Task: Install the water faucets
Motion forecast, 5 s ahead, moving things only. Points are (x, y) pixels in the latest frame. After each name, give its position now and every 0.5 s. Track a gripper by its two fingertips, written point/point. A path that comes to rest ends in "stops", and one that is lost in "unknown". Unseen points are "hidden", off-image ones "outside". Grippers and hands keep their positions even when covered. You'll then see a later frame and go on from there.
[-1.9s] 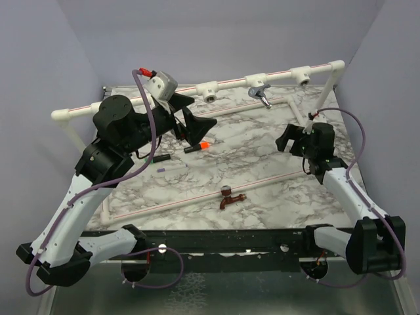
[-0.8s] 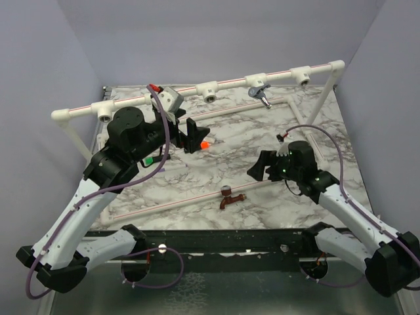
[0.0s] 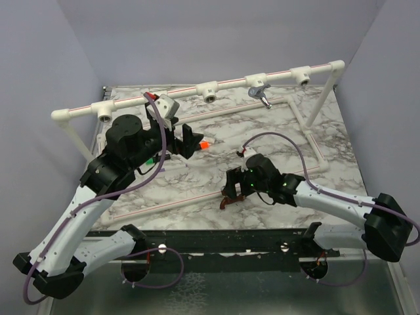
brown faucet with chrome knob: (230, 198) (230, 198) (230, 198) (230, 196) (230, 194) (227, 194) (219, 197) (209, 202) stops
robot's left gripper: (178, 118)/(202, 134) (175, 120)/(199, 135) (175, 122)/(199, 138) (176, 125)/(199, 140) (181, 138)/(204, 147) (185, 157)/(205, 161) (196, 168)/(208, 169) (202, 181)/(209, 182) (207, 188)/(211, 188) stops
robot's right gripper: (224, 190)/(240, 183) (218, 192)/(233, 185) (221, 192)/(227, 189) (224, 187)/(227, 185) (226, 189)/(230, 185) (224, 194)/(226, 188) (216, 203)/(216, 195) (209, 209)/(207, 201) (211, 206)/(208, 199) stops

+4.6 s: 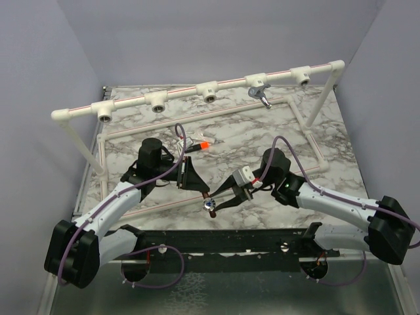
brown faucet with chrome knob: (209, 203) (211, 200) (213, 198) (210, 183) (205, 170) (202, 167) (201, 166) (201, 167) (201, 166) (201, 165) (206, 161)
robot's left gripper: (209, 188)/(210, 188) (210, 188)/(211, 188) (210, 183)/(212, 183) (206, 172)/(208, 170) (195, 165)/(195, 161) (191, 163)/(191, 160) (191, 163)/(190, 159) (191, 164)/(190, 160) (191, 163)/(190, 160) (191, 163)/(190, 159) (190, 166)/(190, 154)
robot's right gripper: (212, 207)/(209, 200) (213, 205)/(210, 198) (220, 200)/(219, 181) (229, 189)/(235, 174) (220, 186)/(225, 170) (208, 177)/(212, 160) (205, 178)/(207, 165) (203, 176)/(204, 165) (202, 174)/(203, 167) (203, 170)/(204, 167) (208, 168)/(209, 164)

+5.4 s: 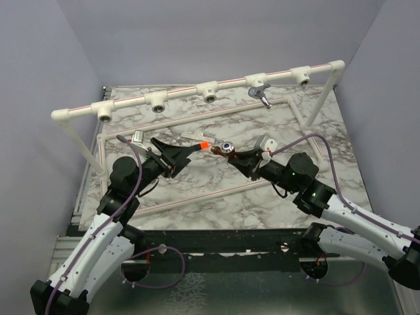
brown faucet with chrome knob: (226, 150) (259, 138) (285, 123) (296, 119) (301, 115) (305, 109) (308, 103) (309, 103) (310, 102) (313, 94) (313, 93)
robot's left gripper: (189, 157)/(193, 147) (194, 119)/(205, 118) (196, 71)/(213, 77) (184, 53)/(204, 57) (171, 59)/(191, 62) (175, 64)/(195, 68) stops
robot's right gripper: (230, 157)/(232, 154) (261, 143)/(265, 141) (290, 126)/(293, 125) (297, 125)/(300, 125) (298, 123)/(301, 123) (304, 115)/(308, 115) (307, 108)/(311, 107) (310, 110)/(314, 109) (309, 110)/(313, 108) (313, 102)/(317, 101) (314, 101)/(318, 100)

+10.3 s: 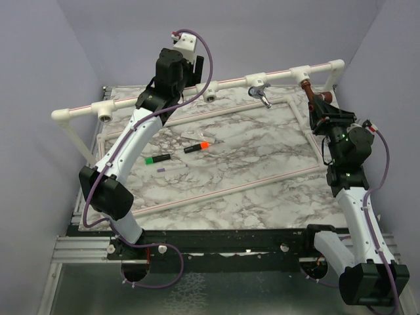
robot's right gripper: (314, 97)/(310, 102) (315, 97)/(310, 104) (316, 97)/(309, 106) (312, 96)/(306, 107) (305, 100)/(304, 110) (310, 110)/(325, 112) (306, 124)/(325, 118) (308, 114)/(329, 105) (310, 106)/(325, 99) (311, 102)/(317, 99) (309, 100)/(315, 98)

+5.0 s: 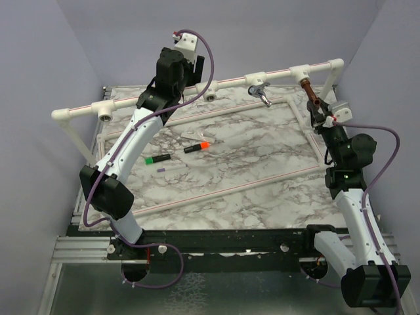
robot's right gripper: (309, 100)/(315, 98) (311, 97)/(315, 97) (312, 95)/(313, 97) (312, 95)/(311, 98) (313, 95)/(311, 98) (317, 90)/(310, 99) (317, 89)/(309, 101) (317, 96)/(311, 109) (311, 99)/(316, 109) (309, 105)/(330, 98) (309, 115)/(325, 98)

